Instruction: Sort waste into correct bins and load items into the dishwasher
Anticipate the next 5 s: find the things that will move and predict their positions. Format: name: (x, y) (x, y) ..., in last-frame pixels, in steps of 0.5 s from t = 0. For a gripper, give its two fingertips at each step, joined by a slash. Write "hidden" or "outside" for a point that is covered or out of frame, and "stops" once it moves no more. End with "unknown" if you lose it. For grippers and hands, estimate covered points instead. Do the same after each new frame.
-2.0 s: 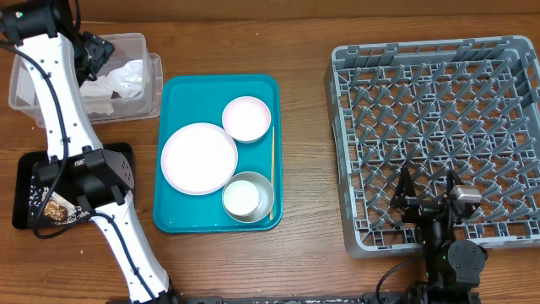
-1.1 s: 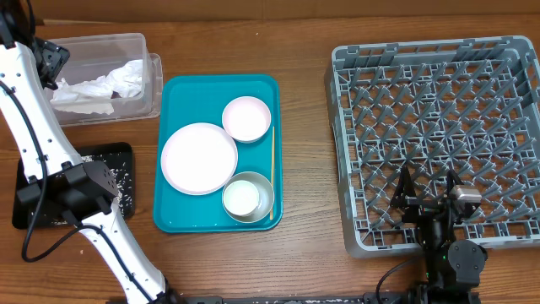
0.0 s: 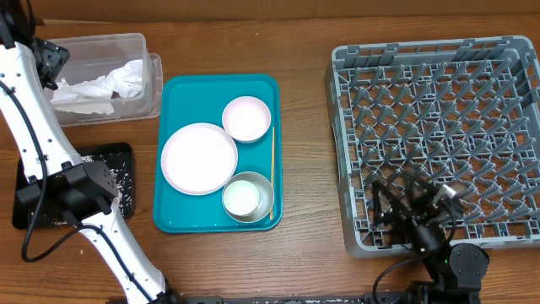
robot's right gripper: (374, 181)/(401, 171) (404, 191)/(395, 172) (430, 158)/(421, 147) (359, 101)/(373, 108) (286, 141)/(326, 141) (227, 140)/(272, 134) (203, 200)/(246, 186) (206, 207)/(246, 192) (219, 202)/(241, 195) (229, 199)/(234, 198) (236, 199)/(236, 199)

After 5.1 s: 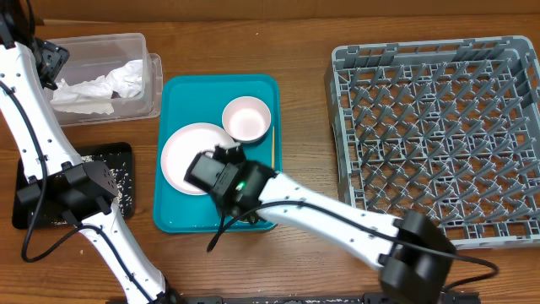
white cup: hidden hidden hidden (378, 102) (398, 106) (397, 111) (401, 114) (406, 119) (408, 123) (409, 128) (411, 130)
robot's right gripper: (241, 194)/(241, 193) (358, 79)/(358, 79) (402, 62)/(402, 62) (389, 91)/(389, 91) (419, 95)/(419, 95) (406, 107)/(406, 107) (418, 112)/(418, 112) (453, 130)/(455, 133) (407, 108)/(408, 109) (403, 115)/(403, 115) (432, 113)/(432, 113)

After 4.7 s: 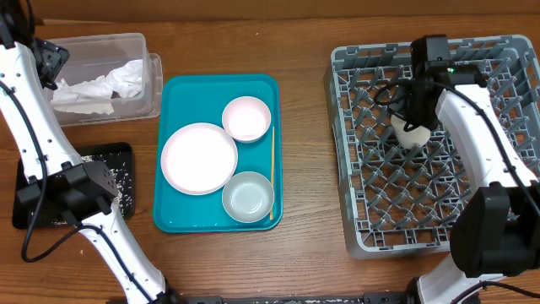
robot's right gripper: (408, 116)/(408, 116) (431, 108)/(431, 108) (409, 119)/(409, 119) (413, 119)/(413, 119) (415, 121)/(415, 121) (440, 109)/(440, 109) (434, 86)/(435, 87) (427, 108)/(427, 108) (419, 123)/(419, 123) (428, 97)/(428, 97) (425, 109)/(425, 109)

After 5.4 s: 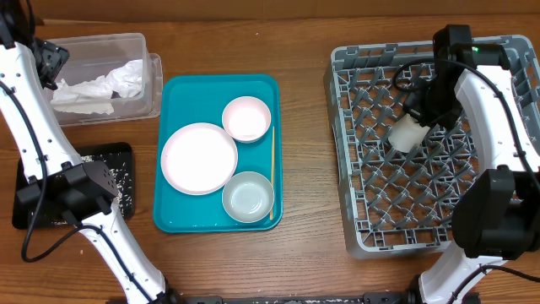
grey bowl: (248, 197) (248, 197) (248, 197) (248, 197) (248, 197) (249, 196) (276, 178) (411, 85) (453, 80) (455, 82) (456, 83)
robot's right gripper: (416, 121)/(417, 121) (411, 119)/(411, 119) (278, 122)/(312, 122) (218, 201)/(247, 190) (221, 216)/(236, 209) (225, 218)/(233, 215) (239, 194)/(240, 194) (419, 53)/(419, 53) (447, 71)/(447, 71) (447, 79)/(447, 79) (460, 73)/(460, 73)

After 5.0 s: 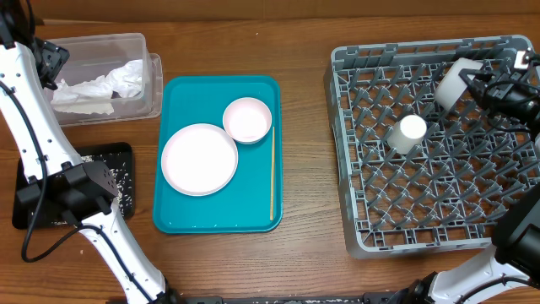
grey bowl: (456, 84) (459, 92) (461, 100) (463, 108) (464, 111) (463, 114) stops
robot's right gripper: (460, 72)/(460, 72) (456, 74)/(456, 74) (460, 83)/(460, 85) (500, 96)/(505, 111) (484, 82)/(485, 83) (475, 113)/(475, 114) (442, 62)/(445, 65) (247, 90)/(289, 80) (233, 133)/(255, 122) (227, 139)/(242, 131) (237, 134)/(237, 134)

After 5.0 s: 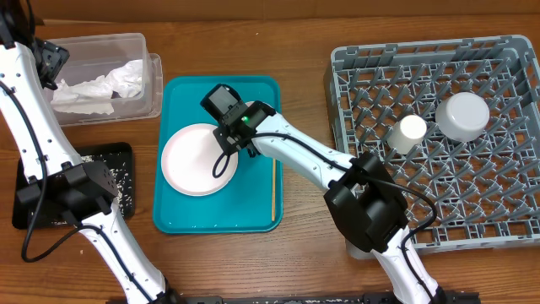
pink bowl: (250, 123) hidden (458, 105) (454, 123) (451, 141) (450, 147) (449, 153) (452, 163) (452, 175) stops
robot's right gripper: (237, 134)/(237, 134) (264, 82)/(264, 82) (437, 83)/(438, 83) (462, 111)/(462, 111) (455, 120)/(455, 120) (453, 131)/(453, 131) (454, 141)/(454, 141) (494, 153)/(495, 156) (494, 146)/(494, 146) (464, 170)/(464, 170) (479, 185)/(479, 185)

